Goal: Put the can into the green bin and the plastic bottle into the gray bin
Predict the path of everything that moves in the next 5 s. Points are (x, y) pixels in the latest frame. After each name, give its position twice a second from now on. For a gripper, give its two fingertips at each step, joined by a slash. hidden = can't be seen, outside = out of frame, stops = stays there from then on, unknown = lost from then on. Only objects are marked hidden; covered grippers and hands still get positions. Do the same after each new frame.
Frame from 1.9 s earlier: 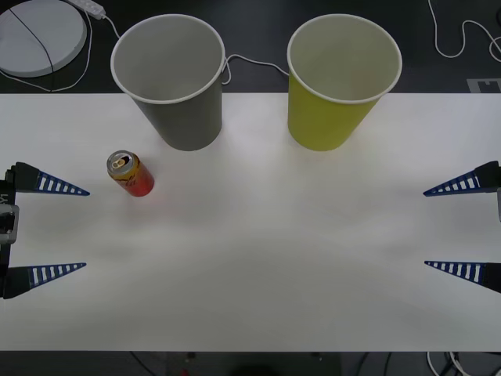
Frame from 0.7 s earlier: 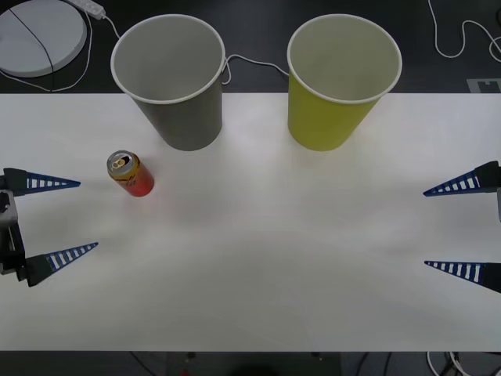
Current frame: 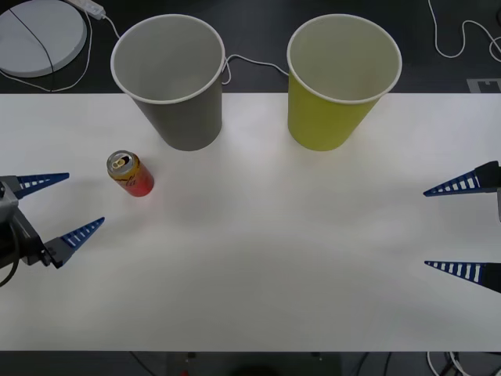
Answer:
robot's left gripper: (103, 220)/(71, 178) (105, 209)/(66, 177) (108, 205)/(69, 179) (116, 208)/(78, 183) (123, 210)/(88, 183) (129, 200)/(96, 173) (138, 197)/(106, 170) (149, 191)/(117, 163) (157, 185)/(125, 158) (151, 178)/(134, 164) (144, 173)/(136, 166)

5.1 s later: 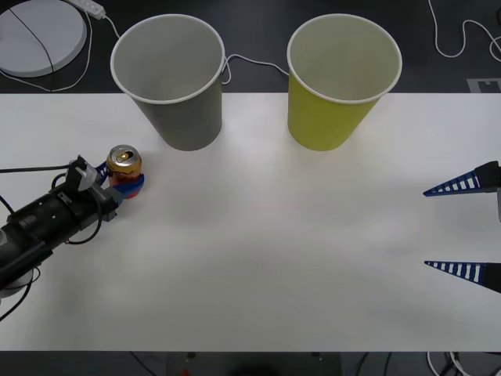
red and gold soda can: (125, 171) (107, 177) (85, 173) (67, 166) (70, 146) (105, 118) (152, 83) (199, 49) (270, 11) (338, 0) (362, 0)
robot's left gripper: (142, 172)/(134, 166) (124, 178)/(116, 171) (103, 179)/(96, 170) (87, 173)/(80, 163) (89, 157)/(83, 146) (126, 132)/(120, 121) (162, 105)/(156, 93) (213, 70)/(207, 58) (281, 30)/(274, 19) (350, 3)/outside (373, 4)/outside

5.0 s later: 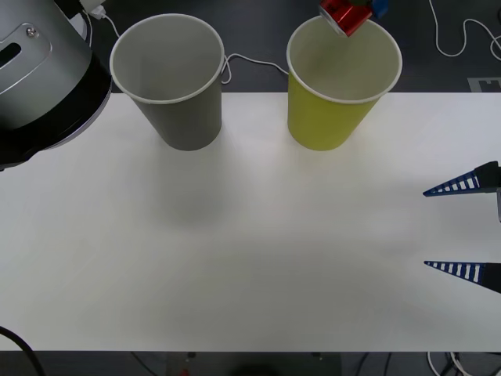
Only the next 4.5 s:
red and gold soda can: (362, 0) (345, 32) (327, 65) (317, 91) (316, 88) (320, 89) stops
robot's left gripper: (373, 4)/outside (385, 11)/outside (397, 18)/outside (348, 24)/outside (266, 49)/(241, 0) (204, 76)/(184, 24) (160, 115)/(148, 61) (121, 154)/(116, 96) (86, 188)/(89, 127) (69, 224)/(79, 161)

